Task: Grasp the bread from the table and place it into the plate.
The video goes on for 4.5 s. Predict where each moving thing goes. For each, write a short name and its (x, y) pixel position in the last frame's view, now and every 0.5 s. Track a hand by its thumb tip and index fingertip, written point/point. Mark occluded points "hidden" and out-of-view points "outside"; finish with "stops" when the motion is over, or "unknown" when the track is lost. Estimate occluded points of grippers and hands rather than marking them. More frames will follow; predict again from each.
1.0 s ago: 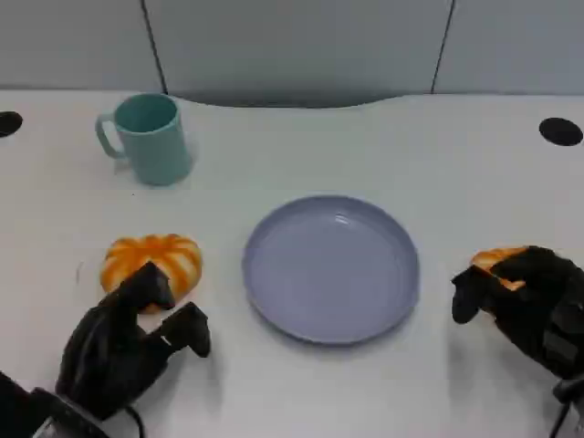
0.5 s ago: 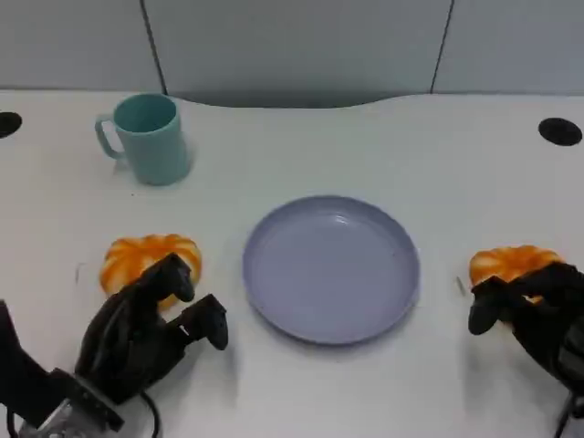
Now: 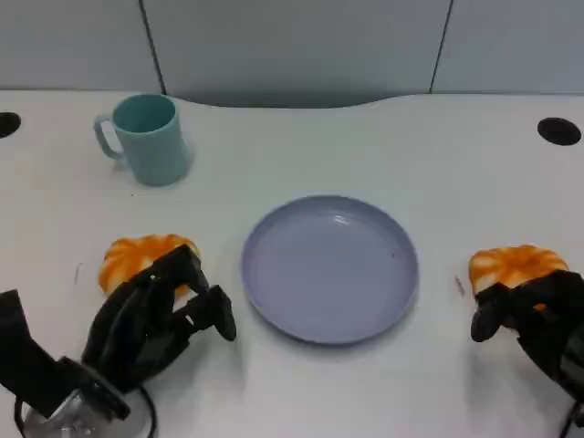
orange striped bread roll: (151, 272) (151, 272) (151, 272) (160, 275) (277, 218) (346, 214) (341, 287) stops
left black robot hand: (230, 337)/(203, 289) (201, 254)/(215, 162) (164, 288)/(175, 211) (173, 293)/(185, 240) (277, 250)/(304, 194) (339, 239)/(375, 173) (339, 278)/(375, 189) (303, 290)/(313, 210) (267, 302)/(251, 232) (245, 309)/(214, 245)
right black robot hand: (479, 338)/(514, 296) (467, 328)/(501, 286) (465, 322)/(502, 278) (466, 324)/(503, 279) (455, 320)/(491, 276) (448, 317)/(483, 273) (446, 316)/(480, 271) (458, 319)/(492, 273) (471, 322)/(505, 275) (478, 324)/(512, 276)

